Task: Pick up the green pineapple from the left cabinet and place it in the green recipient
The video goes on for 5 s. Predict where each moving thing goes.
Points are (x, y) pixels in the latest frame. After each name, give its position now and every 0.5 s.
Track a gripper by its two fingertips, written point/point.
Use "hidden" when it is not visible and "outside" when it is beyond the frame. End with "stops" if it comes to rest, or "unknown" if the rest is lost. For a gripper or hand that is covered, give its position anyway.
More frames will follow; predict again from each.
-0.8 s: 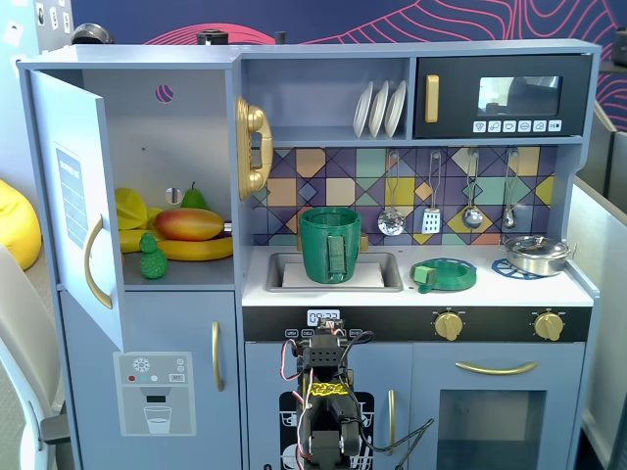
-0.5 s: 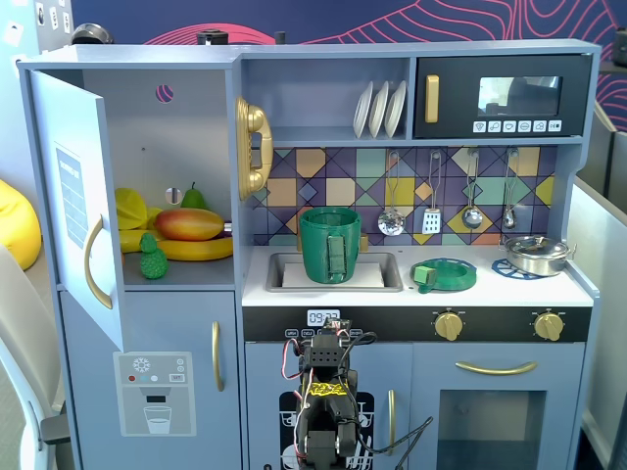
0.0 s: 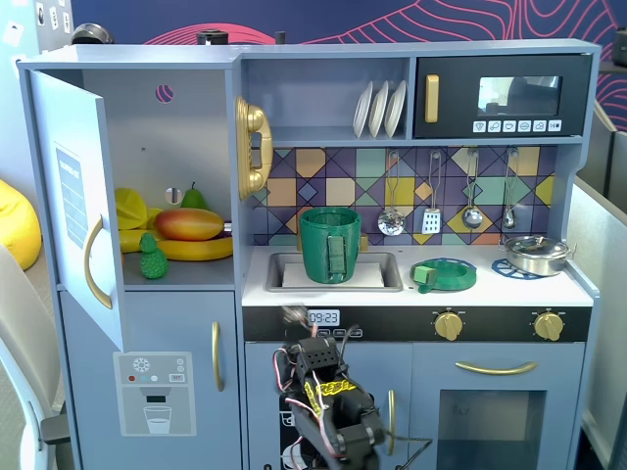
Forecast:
green toy pineapple: (153, 258) (153, 258) (153, 258) (153, 258) (153, 258) (153, 258) (158, 256) (172, 242) hidden hidden hidden
gripper: (285, 377)/(285, 377) (204, 287)/(208, 305) (188, 251)/(191, 287) (179, 243)/(183, 279) (171, 240)/(175, 275) (162, 241)/(166, 275) (157, 241)/(160, 250) (165, 230)/(168, 237) (213, 211)/(218, 218) (310, 185)/(312, 194) (332, 182)/(334, 190)

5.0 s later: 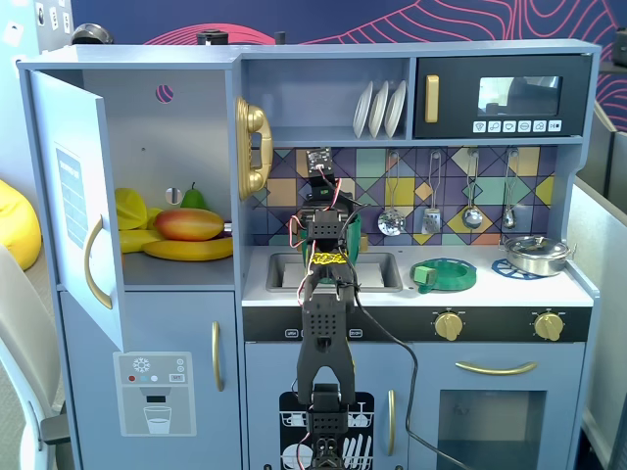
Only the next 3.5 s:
gripper: (332, 182)/(334, 190) (326, 184)/(327, 196) (333, 185)/(336, 213) (337, 228)/(339, 258) (340, 330)/(340, 344) (344, 404)/(342, 412) (341, 425)/(341, 426) (341, 425)/(341, 426)

